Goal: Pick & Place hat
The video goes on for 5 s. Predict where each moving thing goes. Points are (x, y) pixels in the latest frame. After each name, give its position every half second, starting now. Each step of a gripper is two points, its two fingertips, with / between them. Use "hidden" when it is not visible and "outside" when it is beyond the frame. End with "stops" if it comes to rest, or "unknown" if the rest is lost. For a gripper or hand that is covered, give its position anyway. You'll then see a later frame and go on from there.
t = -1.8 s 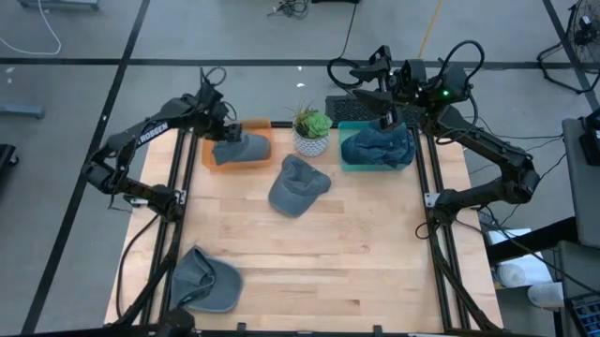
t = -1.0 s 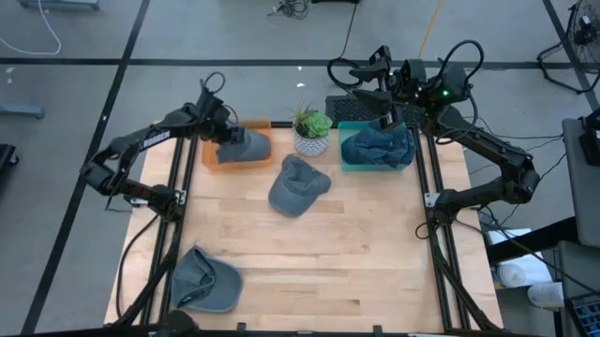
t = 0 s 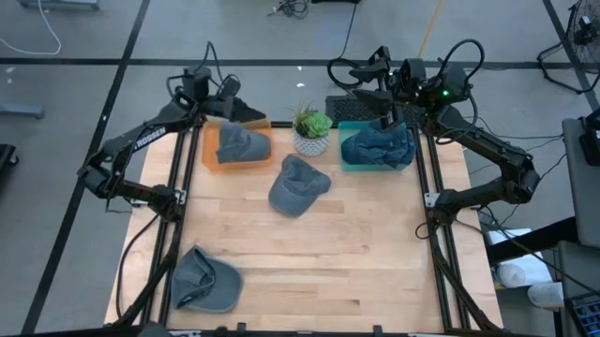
robot's left gripper: (265, 118)/(264, 116) (270, 125)/(262, 123) (251, 114)/(234, 119) (227, 105)/(215, 119) (241, 125)/(239, 141) (248, 143)/(250, 160) (257, 170)/(262, 188) (254, 179)/(260, 201) (245, 177)/(250, 201) (249, 182)/(245, 207) (263, 190)/(256, 213)
robot's right gripper: (354, 89)/(351, 73) (355, 90)/(351, 73) (355, 88)/(350, 74) (353, 71)/(358, 59) (352, 87)/(360, 77) (352, 87)/(360, 75) (347, 94)/(357, 79) (343, 100)/(357, 79) (343, 101)/(356, 80) (342, 106)/(353, 84) (341, 109)/(351, 86)

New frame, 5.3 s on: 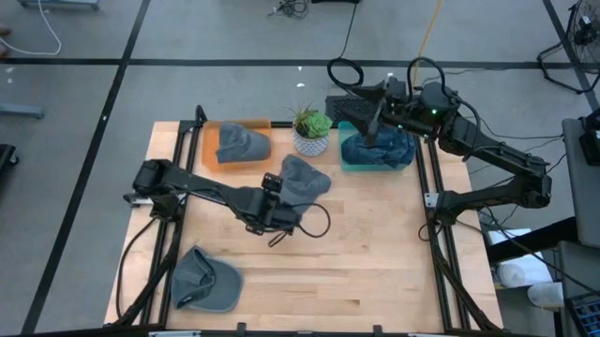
gray baseball cap: (298, 185) (298, 185) (298, 185) (298, 185) (299, 183) (302, 184) (307, 185) (300, 184) (294, 173) (295, 166) (299, 154)
robot's left gripper: (271, 187)/(263, 209) (278, 196)/(275, 217) (283, 191)/(282, 209) (282, 202)/(282, 204) (282, 202)/(282, 203) (283, 198)/(283, 199) (276, 188)/(276, 188) (261, 183)/(261, 184) (248, 173)/(249, 174) (250, 168)/(251, 168) (255, 164)/(255, 164)
robot's right gripper: (341, 110)/(350, 90) (340, 113)/(350, 92) (339, 121)/(345, 99) (340, 121)/(346, 98) (340, 120)/(346, 98) (340, 120)/(346, 98) (340, 120)/(346, 99) (340, 123)/(344, 102) (340, 125)/(344, 103) (340, 124)/(344, 103) (342, 138)/(340, 117)

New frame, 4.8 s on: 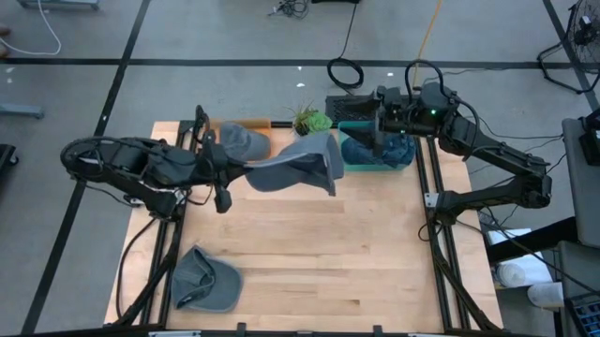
gray baseball cap: (298, 164) (301, 140) (316, 141) (322, 143) (318, 126) (314, 93) (321, 77) (334, 88) (340, 96) (357, 91) (365, 73)
robot's left gripper: (253, 167)/(253, 167) (259, 147)/(259, 148) (277, 149)/(278, 149) (286, 156)/(286, 156) (280, 143)/(280, 144) (273, 115)/(273, 116) (273, 105)/(273, 105) (291, 113)/(291, 114) (293, 116)/(294, 118) (276, 107)/(282, 118) (257, 94)/(261, 101)
robot's right gripper: (340, 127)/(342, 107) (346, 146)/(340, 124) (335, 136)/(333, 113) (322, 139)/(323, 114) (339, 130)/(342, 103) (354, 110)/(362, 87) (342, 120)/(341, 97) (335, 126)/(333, 106) (334, 115)/(334, 114) (352, 100)/(352, 100) (370, 76)/(370, 76)

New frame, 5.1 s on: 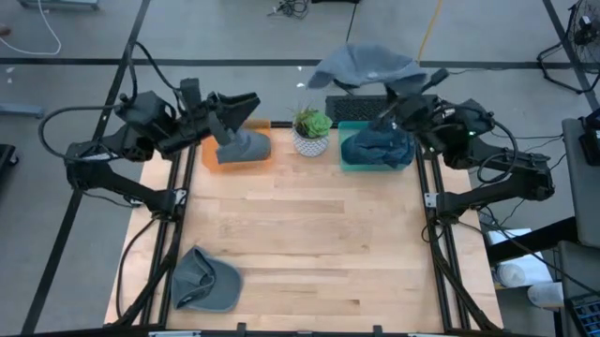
gray baseball cap: (366, 69) (366, 57) (357, 53) (341, 59) (330, 62) (329, 62) (327, 66) (320, 76) (264, 92) (238, 122) (232, 144)
robot's left gripper: (257, 95)/(259, 99) (270, 91)/(268, 89) (292, 95)/(286, 88) (320, 94)/(308, 82) (321, 85)/(311, 76) (310, 71)/(307, 68) (308, 71)/(308, 71) (286, 60)/(286, 60) (258, 80)/(258, 80) (241, 121)/(241, 122) (234, 151)/(234, 152)
robot's right gripper: (378, 69)/(378, 69) (392, 51)/(392, 51) (386, 45)/(386, 45) (370, 48)/(370, 48) (357, 54)/(357, 54) (353, 57)/(353, 57) (352, 57)/(354, 56) (338, 84)/(348, 73) (325, 123)/(333, 109) (323, 140)/(330, 126) (323, 140)/(330, 126)

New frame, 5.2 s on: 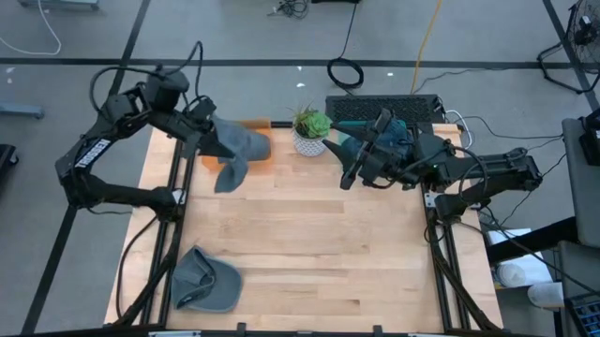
gray baseball cap: (231, 152) (233, 149) (246, 168) (241, 153) (244, 144) (241, 142) (238, 139) (238, 139) (243, 141) stops
robot's left gripper: (233, 156)/(233, 156) (237, 159)/(237, 160) (231, 182)/(231, 182) (230, 155)/(230, 155) (230, 130)/(230, 130) (227, 118)/(227, 118) (217, 108)/(217, 108) (233, 111)/(233, 111) (229, 124)/(229, 124) (218, 136)/(218, 136) (220, 137)/(225, 140)
robot's right gripper: (323, 140)/(330, 126) (323, 140)/(330, 125) (323, 140)/(330, 126) (325, 137)/(332, 122) (317, 141)/(324, 128) (318, 134)/(325, 121) (320, 124)/(327, 111) (321, 118)/(328, 106) stops

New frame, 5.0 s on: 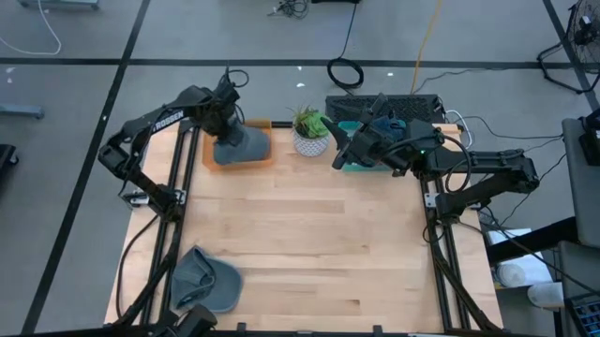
robot's left gripper: (220, 137)/(225, 140) (216, 120)/(234, 126) (234, 122)/(252, 128) (240, 140)/(258, 147) (238, 139)/(256, 145) (235, 127)/(254, 132) (235, 125)/(253, 131) (238, 121)/(253, 130) (242, 109)/(246, 127) (237, 115)/(234, 136) (239, 136)/(229, 159)
robot's right gripper: (321, 117)/(328, 105) (321, 118)/(328, 105) (320, 119)/(328, 106) (320, 119)/(328, 106) (320, 119)/(328, 106) (320, 120)/(327, 108) (316, 134)/(327, 114) (318, 139)/(328, 116) (326, 152)/(331, 128) stops

